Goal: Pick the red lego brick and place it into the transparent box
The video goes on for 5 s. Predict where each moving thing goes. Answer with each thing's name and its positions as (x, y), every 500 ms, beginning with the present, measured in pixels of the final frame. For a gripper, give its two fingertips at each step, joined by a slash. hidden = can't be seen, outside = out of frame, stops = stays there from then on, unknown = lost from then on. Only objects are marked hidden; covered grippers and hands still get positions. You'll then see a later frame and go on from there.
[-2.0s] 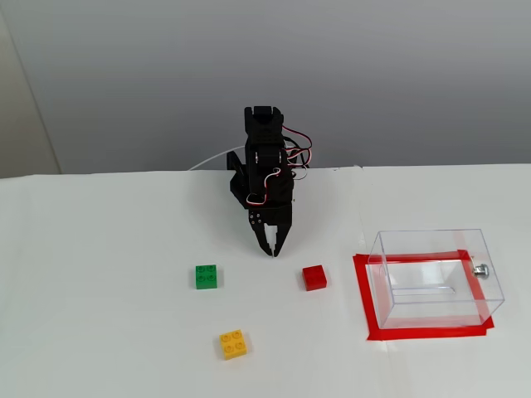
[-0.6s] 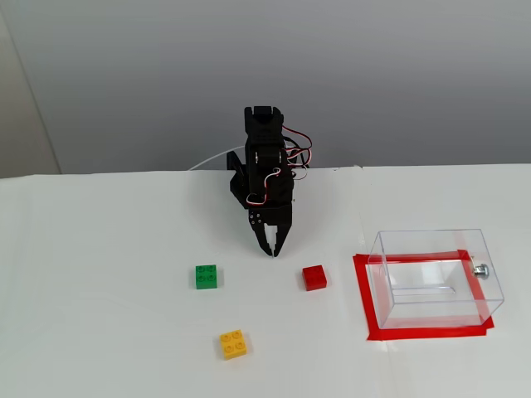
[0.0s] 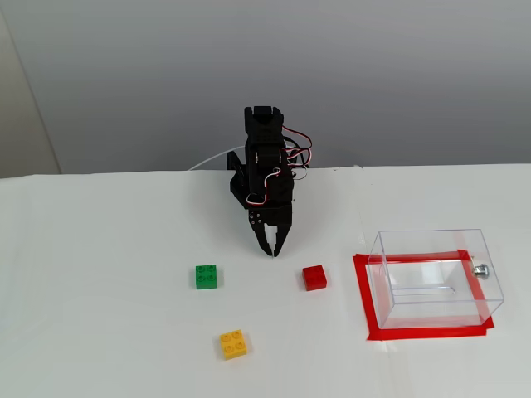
gripper: (273, 257)/(273, 257) (273, 257)/(273, 257) (273, 257)/(273, 257) (273, 254)/(273, 254) (282, 254)/(282, 254) (301, 250)/(301, 250) (313, 258)/(312, 258) (321, 265)/(296, 271) (333, 262)/(300, 274) (333, 269)/(300, 281) (331, 276)/(298, 287)

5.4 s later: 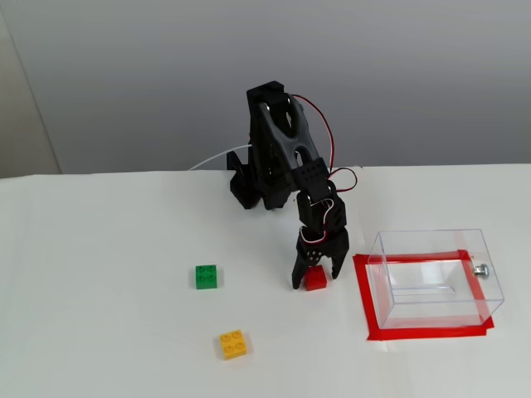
red lego brick: (314, 278) (319, 276) (324, 275) (329, 272) (345, 265) (368, 254) (397, 239) (423, 242) (420, 260) (417, 277) (417, 280)
gripper: (333, 279)/(301, 290) (335, 280)/(302, 291) (335, 281)/(319, 286) (338, 277)/(322, 283) (354, 270)/(339, 278) (380, 256)/(366, 266) (406, 234)/(395, 245) (436, 234)/(429, 247) (442, 237)/(436, 251) (441, 239)/(431, 261) (439, 240)/(438, 241)

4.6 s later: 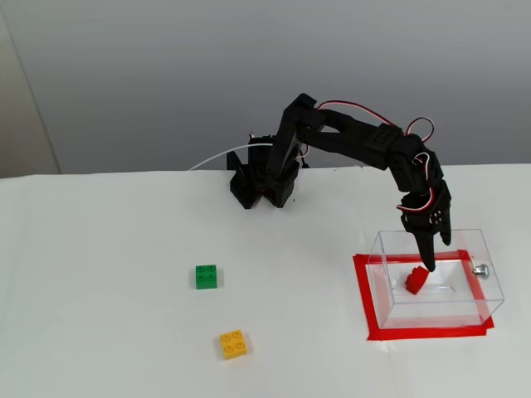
gripper: (441, 239)/(431, 261) (438, 239)/(438, 239) (382, 247)/(382, 247) (327, 237)/(327, 237) (292, 242)/(292, 242) (285, 254)/(285, 254) (278, 269)/(278, 269) (273, 274)/(273, 274) (271, 256)/(271, 256) stops

